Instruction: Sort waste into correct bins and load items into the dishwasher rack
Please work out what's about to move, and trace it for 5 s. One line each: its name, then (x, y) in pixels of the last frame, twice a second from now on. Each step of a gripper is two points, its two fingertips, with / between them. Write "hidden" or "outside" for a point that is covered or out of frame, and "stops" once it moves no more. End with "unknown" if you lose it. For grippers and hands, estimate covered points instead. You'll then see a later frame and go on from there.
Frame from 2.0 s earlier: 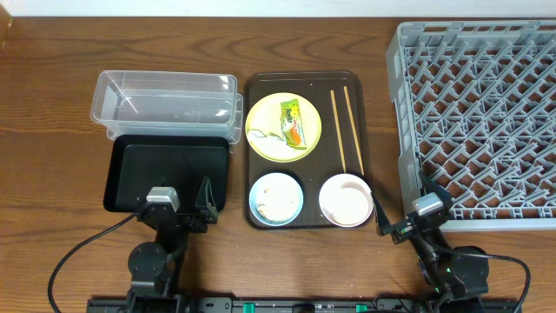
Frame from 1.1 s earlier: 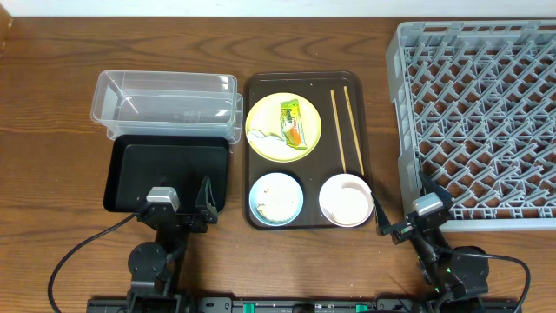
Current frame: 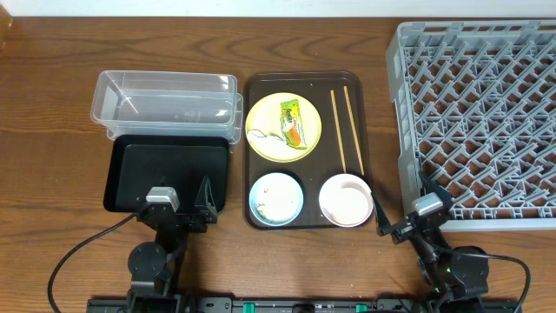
white cup: (347, 201) (347, 201) (347, 201) (347, 201) (347, 201) (347, 201) (347, 201) (331, 168) (318, 152) (328, 151) (386, 143)
robot's left gripper: (164, 177)/(206, 178) (167, 177)/(208, 178) (180, 172)/(219, 179) (184, 158)/(223, 152) (223, 159)/(261, 149) (283, 173)/(317, 185) (327, 205)/(344, 214) (319, 183)/(320, 183) (295, 150)/(295, 150) (298, 158)/(298, 158) (296, 156)/(299, 158)
robot's right gripper: (373, 194)/(417, 174) (367, 198)/(409, 173) (371, 192)/(413, 166) (363, 153)/(403, 139) (363, 153)/(402, 151) (372, 152)/(413, 159) (372, 153)/(412, 161) (372, 152)/(412, 161) (338, 154)/(357, 118) (319, 172)/(317, 137) (352, 146)/(356, 124)

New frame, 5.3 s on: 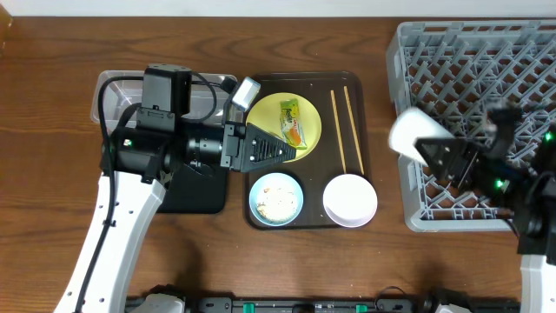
white cup: (420, 137) (463, 172) (444, 166) (439, 169) (435, 173) stops
blue bowl: (276, 199) (276, 199) (276, 199) (276, 199) (276, 199) (273, 199) (271, 199) (264, 192) (235, 175) (206, 167) (197, 157)
leftover rice: (276, 201) (276, 201) (276, 201) (276, 201) (276, 201) (274, 201) (272, 201) (264, 194) (230, 182) (196, 183) (187, 185)
robot's left gripper: (291, 152)/(295, 154) (290, 150)/(295, 152) (286, 154)/(294, 154) (283, 176)/(302, 179) (291, 191)/(312, 196) (292, 203)/(297, 203) (294, 201)/(295, 201) (286, 205)/(286, 205) (249, 163)/(250, 163) (204, 159)/(204, 158) (189, 150)/(189, 149)
robot's right gripper: (421, 143)/(438, 148) (460, 170)/(484, 184) (438, 160)/(466, 174) (429, 150)/(465, 168) (416, 148)/(451, 163) stops

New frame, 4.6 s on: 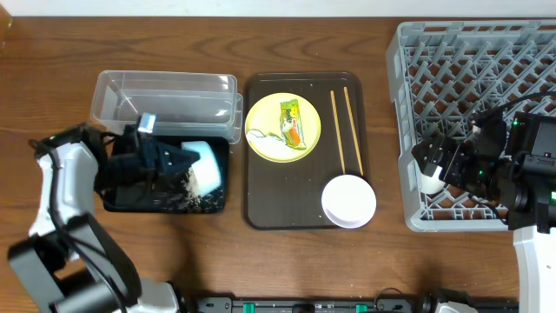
blue bowl: (202, 167) (195, 155) (198, 156) (204, 163) (238, 184) (266, 197) (276, 195) (279, 189) stops
crumpled white tissue: (269, 142) (269, 142) (269, 142) (269, 142) (269, 142) (269, 142) hidden hidden hidden hidden (194, 107)
robot's left gripper: (197, 157)/(197, 157) (187, 146)/(187, 146) (187, 145)/(186, 145) (195, 152)/(194, 151) (239, 173)/(240, 173) (287, 191)/(290, 191) (271, 158)/(300, 162) (258, 143)/(283, 146) (263, 146)/(264, 147) (209, 92)/(221, 91) (232, 101)/(262, 100)

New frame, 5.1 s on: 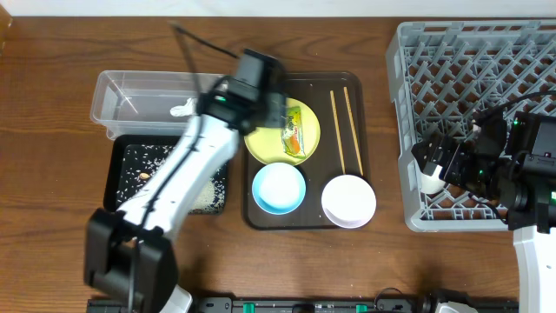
green snack wrapper: (293, 132) (293, 132) (291, 131) (232, 111) (213, 108) (208, 111) (204, 113) stops
robot's left gripper: (252, 105)/(282, 108) (277, 135)/(296, 139) (283, 136)/(284, 136) (227, 91)/(228, 91) (193, 104)/(223, 99) (266, 122)/(296, 128) (275, 129)/(306, 137) (272, 130)/(311, 140) (244, 115)/(290, 126) (162, 129)/(211, 133) (161, 169)/(206, 171)

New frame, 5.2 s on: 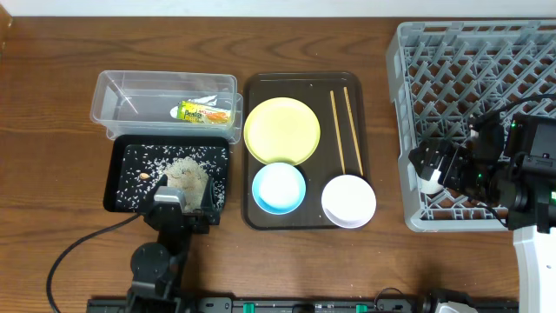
wooden chopstick: (338, 131) (338, 131) (338, 131) (338, 131) (338, 131) (339, 126) (347, 100) hidden hidden hidden hidden
robot's right gripper: (412, 154)/(450, 171) (412, 154)/(450, 171) (414, 148)/(450, 169) (343, 150)/(378, 151) (334, 142)/(353, 142) (342, 145)/(342, 145) (351, 113)/(351, 113) (436, 99)/(436, 99) (408, 101)/(424, 101) (343, 125)/(359, 122) (348, 131)/(357, 129)

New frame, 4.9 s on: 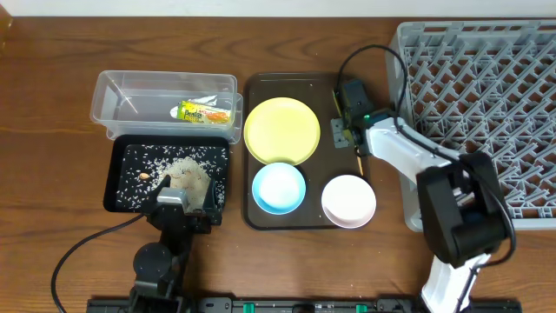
wooden chopstick: (348, 133) (341, 131) (405, 87) (422, 91) (414, 109) (414, 109) (414, 109) (414, 109) hidden hidden hidden
pale pink bowl: (349, 201) (349, 201) (349, 201) (349, 201) (349, 201) (350, 201) (358, 193) (400, 144) (491, 90) (476, 100) (464, 108)
robot's right gripper: (346, 131)/(358, 128) (345, 135)/(345, 135) (435, 81)/(435, 81) (409, 86)/(434, 86) (379, 167)/(394, 167) (369, 202)/(385, 204) (375, 210)/(375, 210) (444, 133)/(444, 133) (506, 104)/(506, 104) (481, 113)/(481, 113) (478, 110)/(478, 110)

